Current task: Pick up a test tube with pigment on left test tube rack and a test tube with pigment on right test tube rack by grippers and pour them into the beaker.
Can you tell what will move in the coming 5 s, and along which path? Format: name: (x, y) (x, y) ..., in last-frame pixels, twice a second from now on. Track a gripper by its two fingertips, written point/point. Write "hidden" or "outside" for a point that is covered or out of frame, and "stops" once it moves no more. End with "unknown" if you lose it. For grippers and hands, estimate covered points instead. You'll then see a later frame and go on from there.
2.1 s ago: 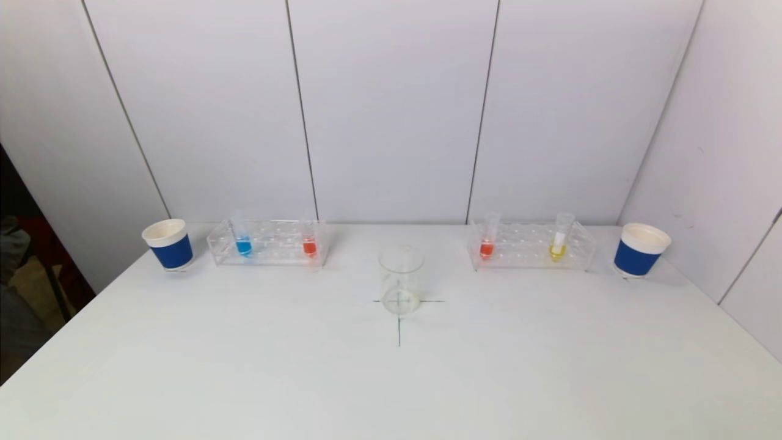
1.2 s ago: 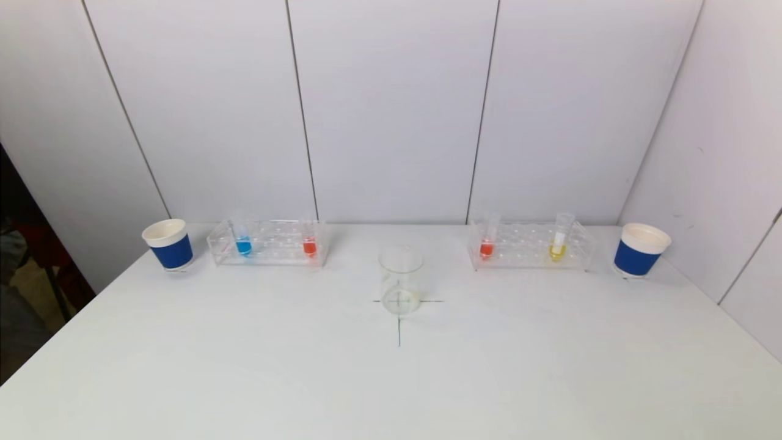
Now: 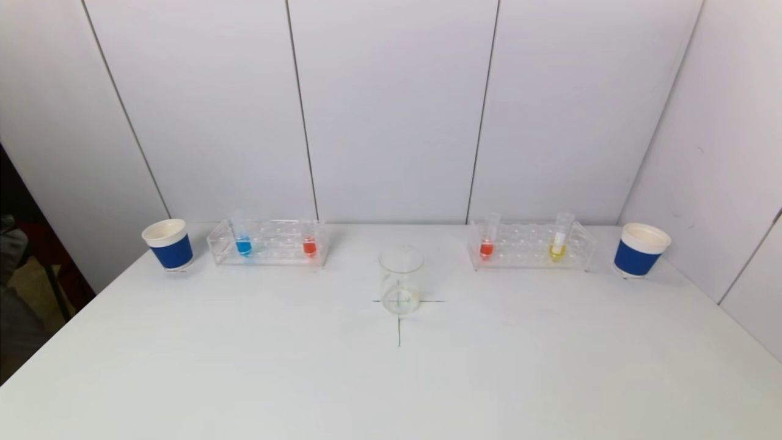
robot's right gripper: outside (719, 205)/outside (635, 199)/(705, 200) (596, 207)/(656, 208) (572, 221)/(626, 222) (561, 224)/(611, 226) (556, 225)/(605, 227) (554, 222)/(603, 224) (549, 216)/(597, 217) stops

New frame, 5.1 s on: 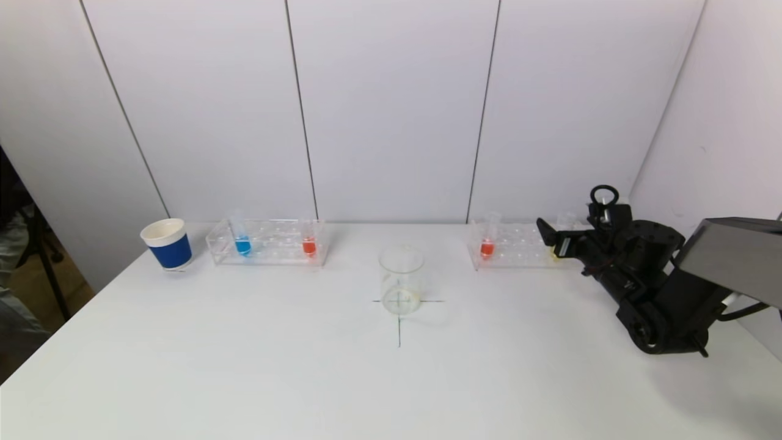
test tube with yellow pigment: (561, 237) (561, 237) (561, 237) (561, 237) (562, 236) (564, 233) (570, 219) (585, 190) (588, 142) (565, 114) (516, 115)
robot's right gripper: (546, 216)/(594, 217) (546, 215)/(593, 216) (545, 216)/(593, 217) (556, 217)/(581, 217) (563, 217)/(574, 217) (564, 215)/(576, 215) (572, 200)/(584, 200) (588, 167)/(601, 167) (594, 113)/(608, 112) (571, 64)/(585, 62) (512, 60)/(524, 55)

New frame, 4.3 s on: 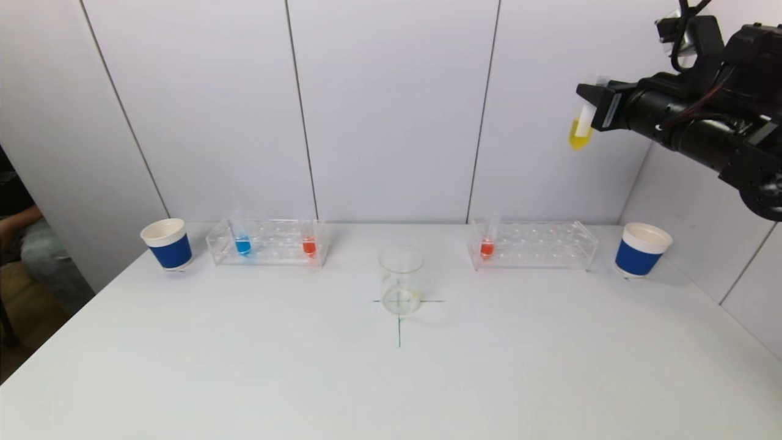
test tube with yellow pigment: (588, 114) (539, 115) (490, 116) (442, 139) (415, 169) (421, 184) (423, 197) (421, 201) (417, 210) (417, 215) (415, 219)
robot's right gripper: (588, 81)/(602, 80) (544, 51)/(557, 47) (480, 74)/(491, 66) (427, 121)/(435, 108) (402, 158)/(408, 144) (409, 181)/(412, 168) (412, 196)/(415, 183) (409, 203)/(411, 190) (407, 213)/(409, 201) (408, 218)/(408, 206) (407, 222)/(408, 210)

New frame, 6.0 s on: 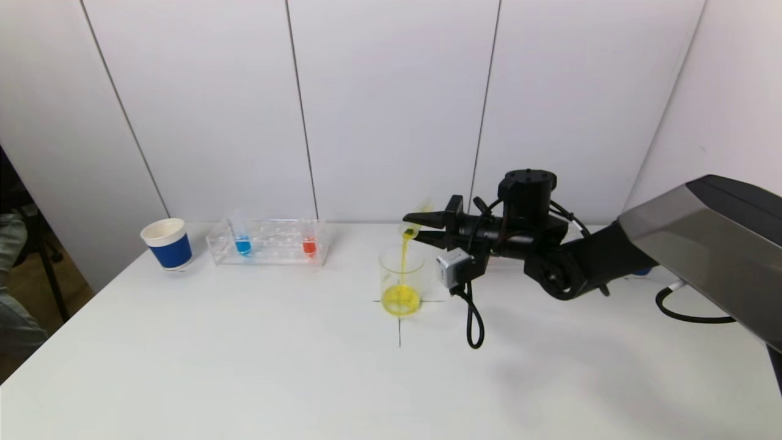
test tube with yellow pigment: (415, 219) (415, 219) (417, 219) (414, 217) (415, 208) (432, 168) (462, 138) (514, 117) (597, 109) (656, 128) (662, 158)
robot's right gripper: (408, 225)/(407, 214) (409, 226)/(407, 216) (411, 225)/(408, 215) (408, 225)/(404, 216) (407, 218)/(405, 208) (419, 162)/(424, 149) (447, 128)/(457, 117) (499, 96)/(512, 89) (596, 81)/(610, 78) (666, 99)/(681, 99) (668, 137)/(681, 138)

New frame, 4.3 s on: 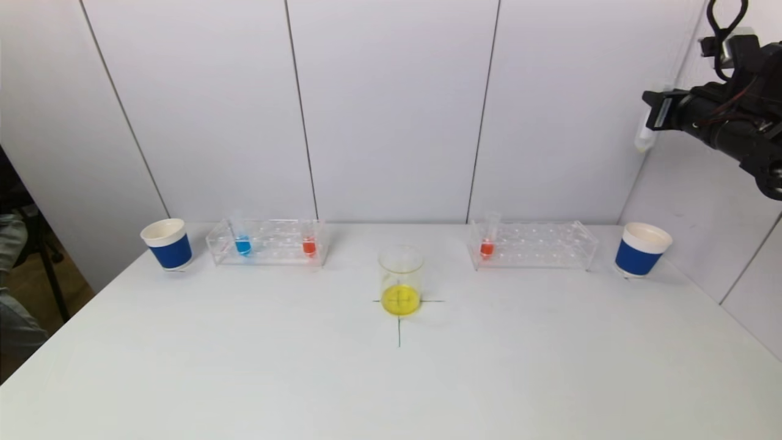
test tube with yellow pigment: (654, 119) (660, 148) (667, 178) (666, 200) (660, 214) (654, 222) (653, 225) (653, 225) (642, 237) (636, 242) (634, 242)
robot's right gripper: (651, 88)/(666, 88) (671, 125)/(685, 126) (667, 153)/(680, 155) (667, 181)/(681, 182) (662, 192)/(675, 194) (657, 197)/(670, 199) (654, 201)/(667, 202) (655, 202)/(667, 203) (652, 201)/(671, 204) (638, 197)/(689, 203) (633, 168)/(690, 175)

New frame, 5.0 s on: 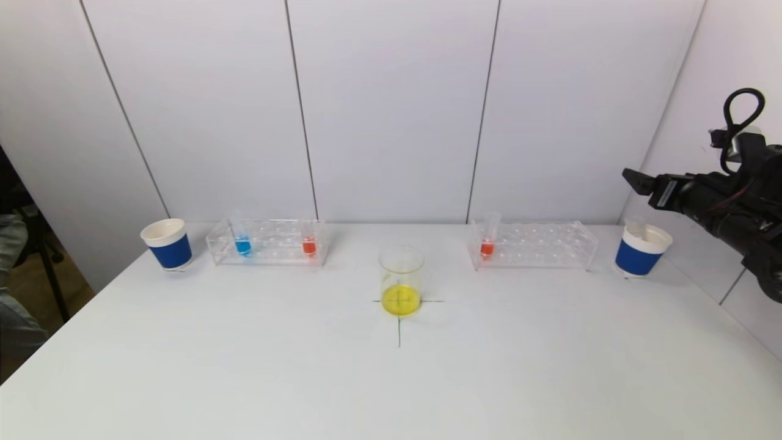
robot's right gripper: (633, 168)/(690, 175) (656, 170)/(722, 179) (761, 223)/outside outside outside outside stops

